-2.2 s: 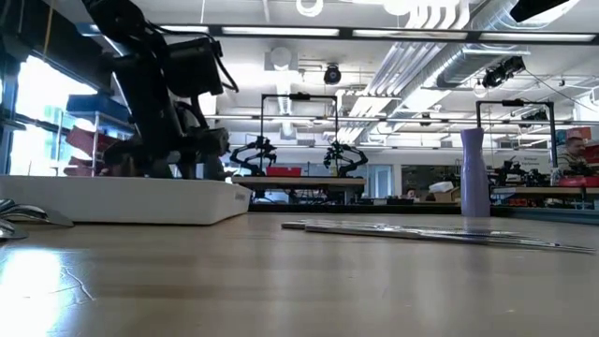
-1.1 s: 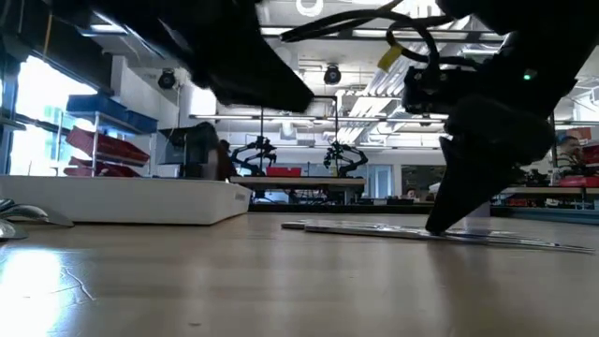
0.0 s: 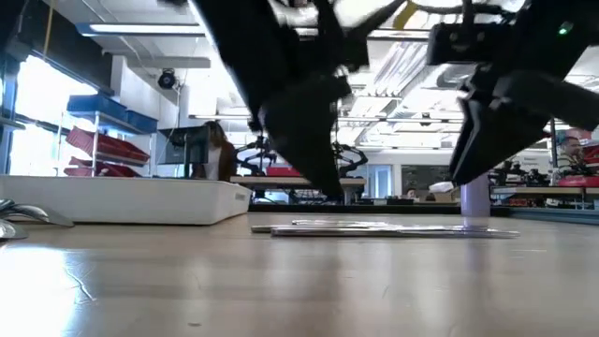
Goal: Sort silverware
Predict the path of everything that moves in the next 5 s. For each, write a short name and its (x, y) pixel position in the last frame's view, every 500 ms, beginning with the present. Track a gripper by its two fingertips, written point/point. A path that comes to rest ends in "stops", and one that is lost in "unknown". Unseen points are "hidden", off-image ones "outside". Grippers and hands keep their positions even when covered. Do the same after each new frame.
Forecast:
silver table knife: (393, 232) (389, 232) (395, 233) (440, 236) (447, 239) (384, 234) (384, 234) (384, 233) (384, 232) (393, 230) (379, 229)
silver table knife: (367, 229) (367, 229) (367, 229) (371, 230) (382, 231) (389, 229) (412, 227) (415, 227) (419, 227) stops
silver table knife: (393, 226) (393, 226) (393, 226) (393, 226) (393, 226) (404, 227) (433, 226) (436, 225) stops
silver table knife: (412, 226) (412, 226) (412, 226) (412, 226) (412, 226) (416, 226) (440, 224) stops
robot's left gripper: (330, 190)/(337, 196) (294, 214)/(295, 224) (308, 244)/(311, 253) (353, 238)/(358, 241) (347, 228)/(348, 229) (354, 202)/(354, 202) (373, 268)/(373, 268) (395, 261)/(395, 261) (397, 236)/(397, 236) (332, 183)/(335, 188) (318, 249)/(319, 255)
robot's right gripper: (457, 182)/(453, 175) (511, 235)/(514, 244) (495, 220)/(501, 248) (481, 222)/(484, 249) (455, 229)/(455, 253) (438, 210)/(443, 233) (412, 213)/(417, 245) (412, 249)/(418, 264) (415, 259)/(415, 259) (427, 242)/(427, 242) (420, 235)/(420, 235)

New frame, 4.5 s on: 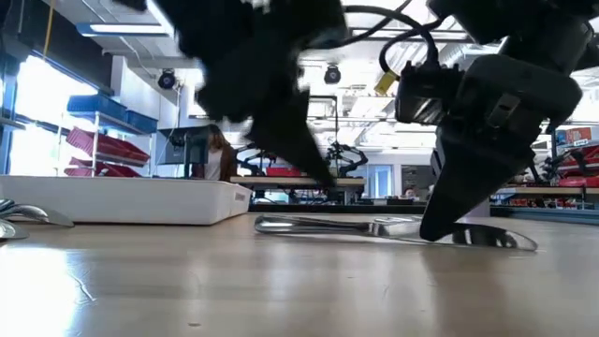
silver table knife: (393, 230) (379, 229) (321, 198) (233, 148) (200, 102) (199, 162) (206, 175) hidden hidden hidden hidden
robot's left gripper: (332, 183)/(335, 188) (318, 249)/(319, 255) (311, 251)/(311, 251) (281, 149)/(281, 149) (191, 119)/(191, 119) (196, 167)/(196, 167) (189, 192)/(196, 191) (208, 127)/(218, 122) (251, 56)/(256, 51) (252, 75)/(257, 72) (250, 80)/(255, 77)
robot's right gripper: (427, 242)/(427, 242) (420, 235)/(420, 235) (434, 221)/(428, 225) (450, 19)/(450, 38) (445, 44)/(450, 56) (443, 54)/(447, 65) (444, 55)/(448, 67) (465, 110)/(474, 121) (442, 200)/(461, 201) (424, 236)/(443, 234) (442, 239)/(443, 238)

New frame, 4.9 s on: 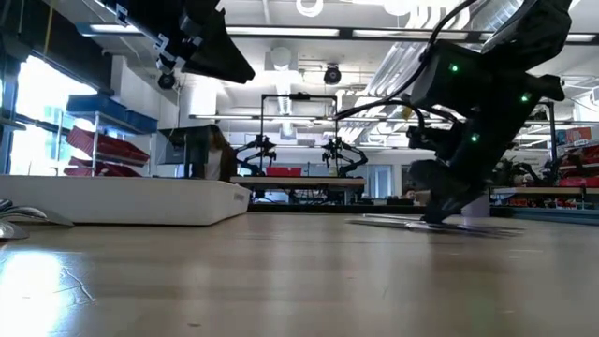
silver table knife: (426, 227) (423, 227) (420, 227) (407, 231) (411, 240) (390, 239) (361, 237) (337, 236) stops
silver table knife: (438, 225) (433, 225) (428, 226) stops
robot's left gripper: (249, 79)/(254, 76) (248, 82)/(253, 79) (302, 112)/(304, 110) (325, 129)/(329, 130) (334, 136)/(334, 136) (348, 216)/(350, 219) (304, 224)/(304, 225) (318, 180)/(318, 180) (322, 240)/(322, 240) (351, 272)/(351, 272) (358, 270)/(358, 270)
robot's right gripper: (441, 240)/(442, 240) (431, 215)/(432, 215) (420, 191)/(421, 191) (396, 233)/(396, 233) (399, 172)/(398, 172) (497, 247)/(493, 247) (464, 193)/(462, 193) (496, 227)/(489, 228) (473, 211)/(476, 243) (445, 193)/(448, 231) (418, 191)/(422, 224)

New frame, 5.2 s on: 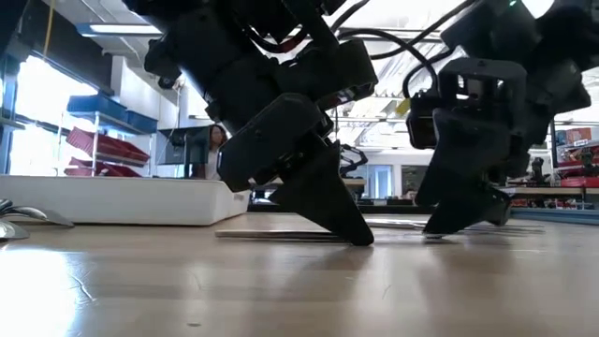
silver table knife: (342, 236) (377, 234) (384, 230) (387, 229) (384, 234) (375, 243) (377, 242) (376, 238) (377, 235) (385, 234) (387, 234)
robot's left gripper: (359, 269)/(359, 270) (381, 254)/(381, 255) (390, 237)/(391, 237) (397, 247)/(398, 247) (399, 246)/(400, 246) (395, 225)/(396, 225) (371, 270)/(371, 270) (414, 256)/(414, 256) (417, 247)/(417, 247) (412, 147)/(412, 147) (334, 234)/(337, 242)
robot's right gripper: (423, 223)/(431, 249) (411, 219)/(416, 253) (405, 252)/(410, 269) (403, 247)/(409, 266) (409, 245)/(416, 266) (405, 243)/(412, 261) (407, 233)/(411, 256) (411, 225)/(409, 251) (462, 278)/(454, 282) (476, 288)/(476, 288) (459, 258)/(459, 258)

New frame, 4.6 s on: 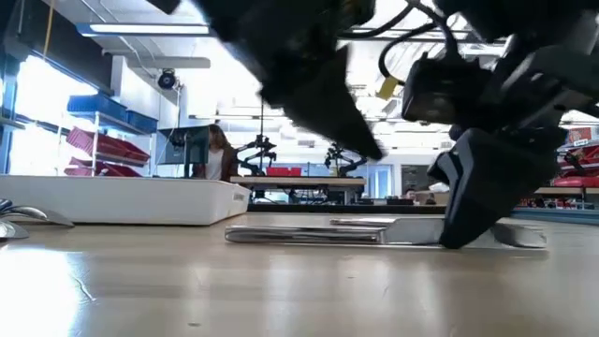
silver table knife: (387, 234) (388, 234) (389, 233) (325, 161) (228, 99) (204, 131) (210, 173) hidden hidden hidden hidden
robot's left gripper: (383, 155)/(383, 155) (334, 245)/(336, 255) (331, 259)/(331, 260) (326, 197)/(327, 198) (226, 72)/(226, 72) (195, 159)/(195, 159) (198, 185)/(201, 184) (197, 178)/(208, 175) (224, 91)/(232, 83) (273, 54)/(275, 53) (286, 77)/(286, 77)
robot's right gripper: (478, 283)/(478, 283) (459, 258)/(459, 258) (457, 256)/(453, 254) (428, 56)/(428, 42) (476, 28)/(476, 18) (466, 35)/(468, 25) (468, 38)/(470, 29) (470, 45)/(471, 35) (463, 130)/(463, 120) (448, 228)/(448, 228) (444, 227)/(444, 227)

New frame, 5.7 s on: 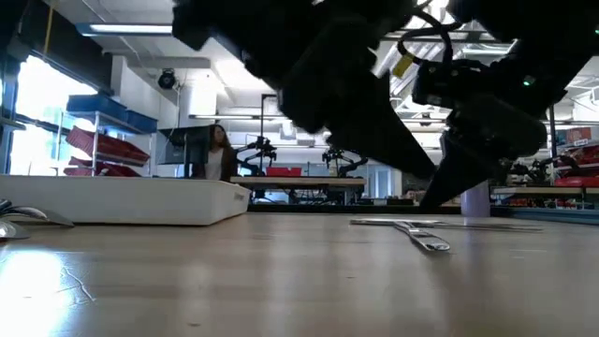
silver table knife: (418, 235) (390, 238) (364, 239) (339, 240) (317, 240) (301, 237) (292, 234) (314, 233) (294, 234) (288, 235) (288, 235)
robot's left gripper: (434, 171)/(434, 171) (425, 266)/(425, 267) (252, 267)/(252, 267) (341, 141)/(341, 141) (333, 281)/(333, 281) (378, 305)/(378, 305) (395, 291)/(395, 291) (394, 288)/(394, 288) (380, 183)/(381, 184) (254, 257)/(250, 272) (248, 283)/(248, 284)
robot's right gripper: (424, 208)/(424, 208) (423, 192)/(423, 192) (381, 210)/(381, 210) (380, 192)/(380, 192) (400, 206)/(401, 225) (380, 225)/(379, 265) (423, 281)/(408, 291) (440, 302)/(434, 302) (438, 302)/(438, 302) (434, 295)/(434, 295) (462, 240)/(445, 240)

